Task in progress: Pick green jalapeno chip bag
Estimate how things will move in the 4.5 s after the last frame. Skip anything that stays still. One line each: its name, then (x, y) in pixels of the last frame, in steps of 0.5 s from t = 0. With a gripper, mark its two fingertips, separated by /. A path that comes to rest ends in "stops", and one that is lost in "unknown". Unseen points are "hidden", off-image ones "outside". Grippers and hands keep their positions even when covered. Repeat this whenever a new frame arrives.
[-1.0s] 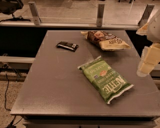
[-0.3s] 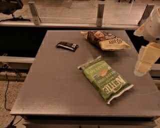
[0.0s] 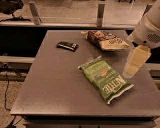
green jalapeno chip bag: (105, 79) (105, 79) (105, 79) (105, 79) (105, 79) (105, 79) (103, 78) (103, 73) (102, 66) (102, 62)
robot gripper: (127, 76)/(128, 39) (112, 83)/(119, 48) (103, 89)/(114, 57) (100, 91)/(112, 62) (97, 94)/(110, 66) (98, 90)/(107, 70) (99, 86)/(104, 75) (100, 79)/(104, 71) (101, 72)/(104, 65) (101, 66)/(104, 60)

